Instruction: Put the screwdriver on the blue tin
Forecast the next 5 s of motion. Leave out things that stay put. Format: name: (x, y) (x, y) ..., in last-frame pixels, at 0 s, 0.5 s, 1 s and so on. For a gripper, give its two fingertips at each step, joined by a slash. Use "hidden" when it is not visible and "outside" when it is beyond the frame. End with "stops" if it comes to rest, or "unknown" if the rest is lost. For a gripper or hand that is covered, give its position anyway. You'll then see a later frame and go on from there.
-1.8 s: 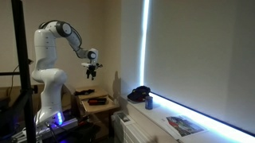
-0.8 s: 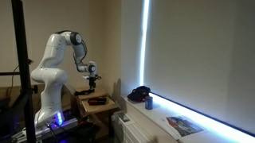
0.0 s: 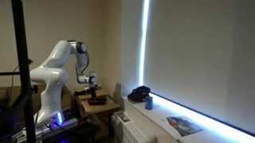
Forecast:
red-handled screwdriver: (96, 101) (96, 101) (96, 101) (96, 101) (98, 93) (102, 84) (108, 78) (117, 78) (128, 80) (133, 84) (139, 87)
gripper: (95, 100)/(92, 98) (95, 103)/(93, 101) (95, 103)/(94, 102) (96, 103)/(95, 102) (95, 97)/(94, 96) (102, 85)/(101, 85) (105, 79)/(105, 80) (117, 79)/(117, 79) (128, 81)/(129, 81) (131, 86)/(132, 85) (138, 87)/(140, 86)

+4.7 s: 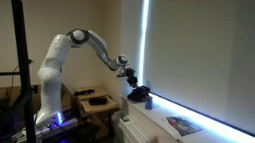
red-handled screwdriver: (136, 86) (141, 88) (144, 90) (147, 92) (149, 95) (149, 95) stops
gripper: (135, 88)/(136, 87) (138, 87)/(140, 86) (145, 91)/(147, 90) (147, 93)/(150, 92) (148, 96)/(150, 95) (149, 97)/(151, 96) (149, 97)/(151, 96) (144, 94)/(146, 93) stops

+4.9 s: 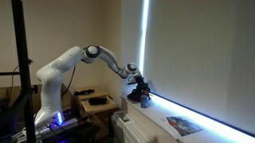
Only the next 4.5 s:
red-handled screwdriver: (148, 94) (146, 96) (146, 97) (147, 97) (152, 105) (156, 115) stops
gripper: (145, 94)/(147, 93) (143, 95)/(145, 94) (143, 96)/(146, 95) (141, 96)/(147, 94) (142, 95)/(146, 94) (141, 94)/(146, 93) (141, 93)/(146, 91) (140, 80)/(146, 78) (130, 88)/(134, 86) (126, 91)/(130, 89)

